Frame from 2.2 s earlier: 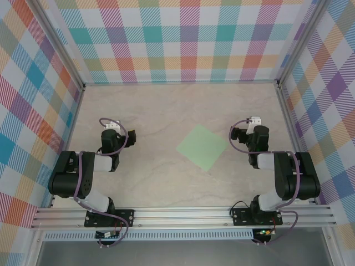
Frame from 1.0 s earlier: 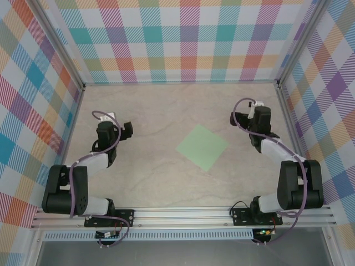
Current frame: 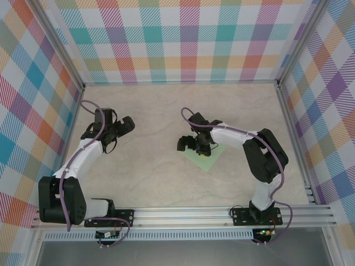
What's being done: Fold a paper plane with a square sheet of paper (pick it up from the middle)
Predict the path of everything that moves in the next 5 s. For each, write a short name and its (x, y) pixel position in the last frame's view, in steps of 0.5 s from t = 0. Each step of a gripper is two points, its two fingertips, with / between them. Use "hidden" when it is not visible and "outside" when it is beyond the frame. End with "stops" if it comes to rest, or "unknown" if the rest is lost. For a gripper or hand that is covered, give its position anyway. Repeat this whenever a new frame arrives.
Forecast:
light green paper sheet: (202, 147) (202, 147) (214, 167) (214, 167) (214, 167) (214, 167) (214, 167) (213, 167) stops
robot's left gripper: (113, 132)/(130, 123) (114, 134)/(131, 126) (119, 138)/(136, 129) (122, 140)/(139, 131) (123, 141)/(140, 132) (125, 143)/(141, 134) (126, 149)/(142, 139) (128, 150)/(145, 140) (128, 151)/(145, 142) (129, 150)/(146, 140) (131, 151)/(148, 142)
robot's right gripper: (181, 150)/(199, 154) (177, 146)/(195, 149) (195, 174)/(214, 175) (204, 162)/(223, 162) (203, 167)/(222, 165) (204, 167)/(221, 166) (205, 166)/(222, 165) (203, 167)/(222, 165) (204, 166)/(220, 165) (203, 157)/(209, 157) (200, 162)/(220, 161)

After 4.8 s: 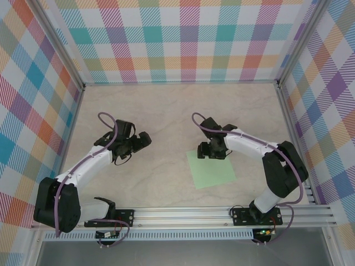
light green paper sheet: (211, 166) (211, 166) (211, 166) (198, 157) (186, 147) (190, 149) (194, 152) stops
robot's left gripper: (131, 150)/(148, 141) (131, 152)/(148, 143) (131, 152)/(148, 143) (131, 153)/(148, 144) (142, 149)/(156, 141) (156, 153)/(169, 147) (161, 152)/(174, 146) (171, 151)/(182, 147) (176, 149)/(185, 145) (180, 147)/(186, 144) (183, 148)/(187, 146)
robot's right gripper: (202, 156)/(214, 157) (201, 166)/(220, 164) (204, 166)/(218, 165) (207, 160)/(211, 160) (184, 145)/(188, 146) (188, 149)/(197, 151) (193, 151)/(206, 151) (198, 148)/(207, 150) (197, 150)/(207, 151) stops

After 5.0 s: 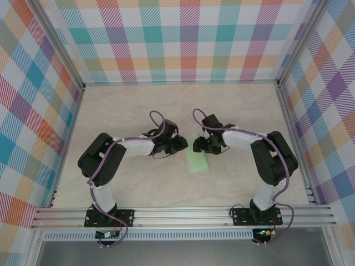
robot's right gripper: (196, 150)/(207, 152) (196, 151)/(207, 152) (196, 151)/(207, 152) (196, 151)/(207, 152) (197, 151)/(208, 152) (197, 151)/(208, 152) (197, 151)/(208, 152) (197, 151)/(208, 152) (196, 149)/(208, 150) (192, 144)/(196, 145) (195, 148)/(197, 148)

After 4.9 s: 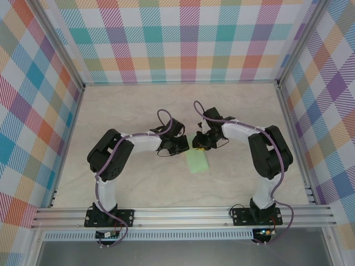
robot's right gripper: (194, 148)/(197, 148) (197, 149)/(200, 150) (198, 150)/(201, 151) (203, 145)/(205, 146) (196, 146)/(197, 147) (202, 144)/(203, 144) (191, 142)/(192, 142) (199, 138)/(200, 138) (193, 134)/(194, 135) (200, 133)/(200, 133) (198, 149)/(199, 149)

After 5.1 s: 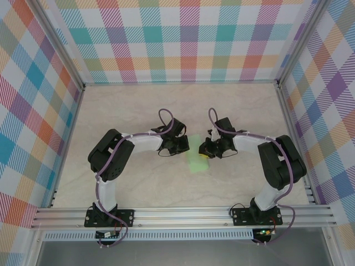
light green paper sheet: (196, 153) (196, 153) (196, 153) (196, 153) (196, 153) (196, 153) (196, 153) (194, 154) (193, 154) (190, 156) (185, 154)
robot's left gripper: (187, 150)/(187, 150) (187, 150)/(187, 150) (187, 150)/(187, 150) (187, 150)/(187, 150) (187, 150)/(187, 150) (186, 150)/(187, 150) (186, 150)/(186, 150) (186, 150)/(187, 150) (174, 144)/(180, 142) (155, 152)/(162, 149) (146, 157)/(153, 154)
robot's right gripper: (199, 153)/(200, 154) (200, 158)/(201, 159) (202, 162)/(203, 163) (205, 167)/(207, 168) (198, 150)/(199, 151) (202, 159)/(203, 159) (207, 165)/(208, 166) (209, 168)/(210, 169) (199, 159)/(202, 160) (194, 165)/(197, 166) (175, 161)/(177, 162)

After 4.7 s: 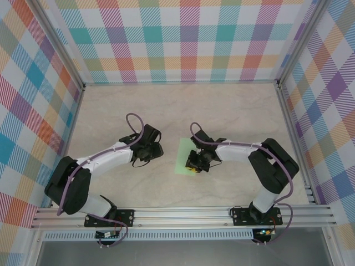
light green paper sheet: (187, 157) (183, 153) (179, 150) stops
robot's left gripper: (152, 154)/(159, 152) (147, 157)/(153, 154) (171, 156)/(172, 156) (179, 159)/(179, 159) (181, 160)/(181, 160) (180, 161)/(180, 161) (180, 162)/(180, 162) (179, 162)/(179, 162) (179, 162)/(179, 162) (178, 162)/(178, 162) (182, 156)/(182, 156)
robot's right gripper: (188, 168)/(190, 169) (173, 155)/(175, 156) (184, 150)/(184, 150) (183, 153)/(183, 153) (183, 154)/(183, 154) (183, 154)/(183, 154) (186, 151)/(186, 151) (191, 143)/(191, 143) (199, 134)/(199, 134) (187, 145)/(187, 145) (189, 146)/(189, 146)

